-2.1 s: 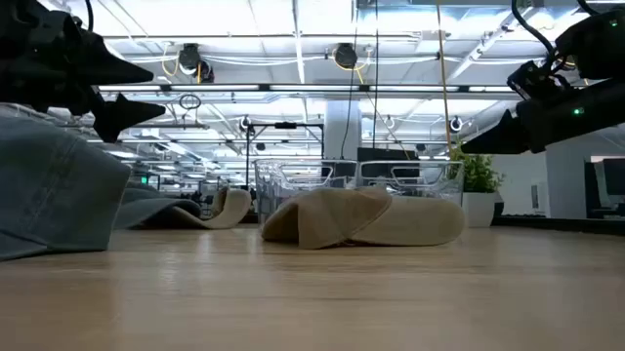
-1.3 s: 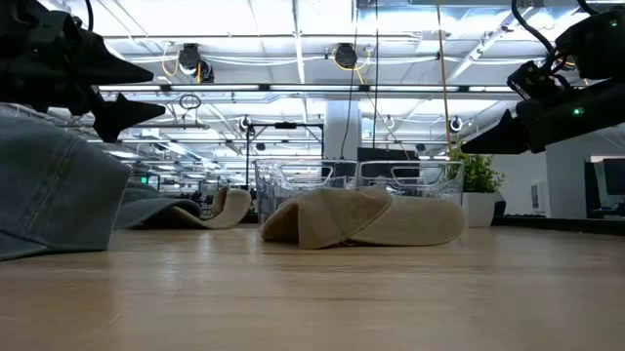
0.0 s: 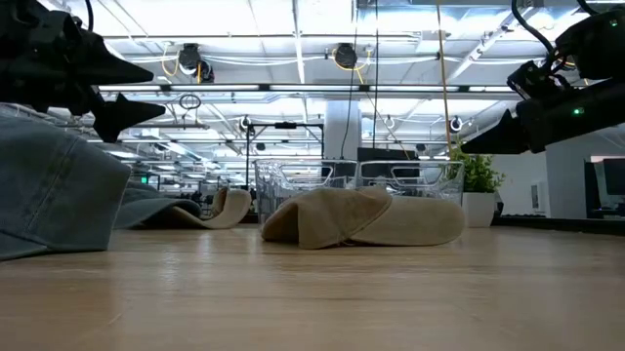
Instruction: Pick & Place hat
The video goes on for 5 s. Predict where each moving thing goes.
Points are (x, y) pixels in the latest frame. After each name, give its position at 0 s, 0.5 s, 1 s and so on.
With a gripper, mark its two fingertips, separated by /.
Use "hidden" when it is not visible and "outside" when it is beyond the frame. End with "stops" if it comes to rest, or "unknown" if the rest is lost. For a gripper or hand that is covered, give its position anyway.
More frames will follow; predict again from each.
robot's right gripper: (467, 156)/(470, 157) (468, 156)/(470, 157) (467, 156)/(470, 157) (467, 156)/(470, 157) (467, 155)/(470, 156) (467, 156)/(470, 156) (458, 128)/(463, 132) (440, 64)/(447, 73) (430, 19)/(439, 30) outside outside

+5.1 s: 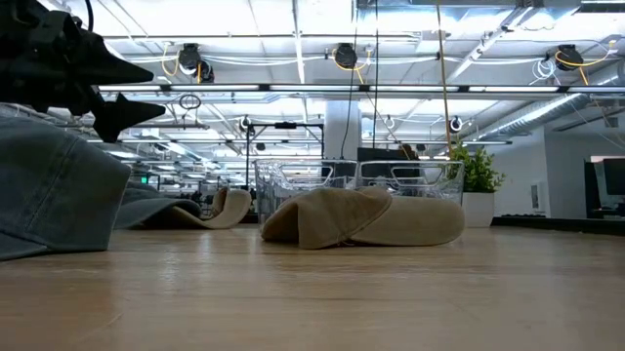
robot's right gripper: outside outside outside outside outside outside outside outside outside outside/(565, 80) outside/(619, 141)

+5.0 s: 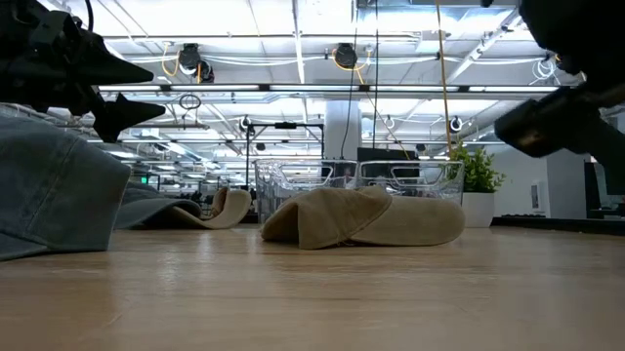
tan baseball cap: hidden hidden hidden hidden (512, 69) (451, 19) (392, 16) (381, 29) (377, 48) (384, 60) (387, 85)
robot's right gripper: outside/(619, 141) outside outside outside outside outside outside outside outside (395, 4)/(395, 4) (396, 35)/(396, 35)

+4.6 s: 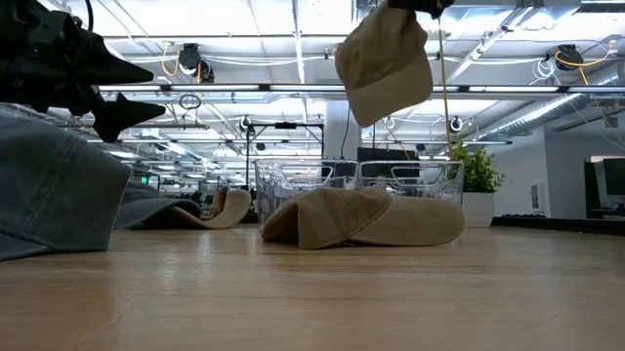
tan baseball cap: (385, 64) (388, 90) (387, 107) (380, 127) (383, 154) (388, 170) (390, 181) stops
robot's right gripper: (395, 9)/(395, 9) (396, 44)/(396, 44) (396, 59)/(396, 59) (389, 78)/(389, 78) (391, 108)/(391, 108) (396, 128)/(395, 128) (395, 115)/(396, 115) (393, 81)/(397, 87) (390, 51)/(398, 63) (384, 26)/(393, 43) outside/(389, 14)

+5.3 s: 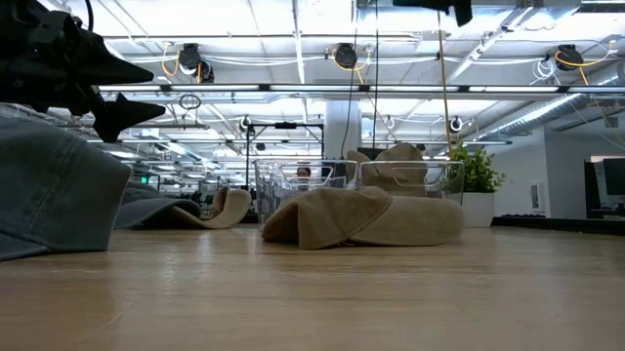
tan baseball cap: (362, 218) (362, 218) (362, 218) (362, 218) (362, 218) (358, 218) (341, 216) (331, 203) (326, 104) (333, 47) (342, 6)
robot's right gripper: outside/(398, 8) (407, 37)/(418, 65) (424, 72)/(437, 102) (447, 124)/(462, 152) (449, 158)/(469, 183) (418, 159)/(437, 186) (408, 172)/(417, 186) (399, 149)/(399, 150) (399, 54)/(399, 54) (409, 10)/(409, 10) outside

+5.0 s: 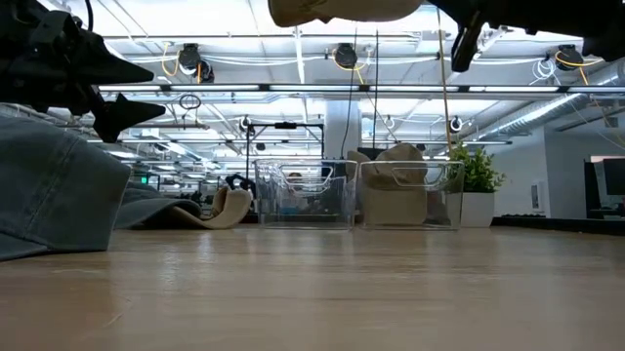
robot's left gripper: (167, 112)/(153, 78) (167, 114)/(156, 76) (168, 70)/(152, 21) (188, 9)/outside outside outside outside outside outside outside outside

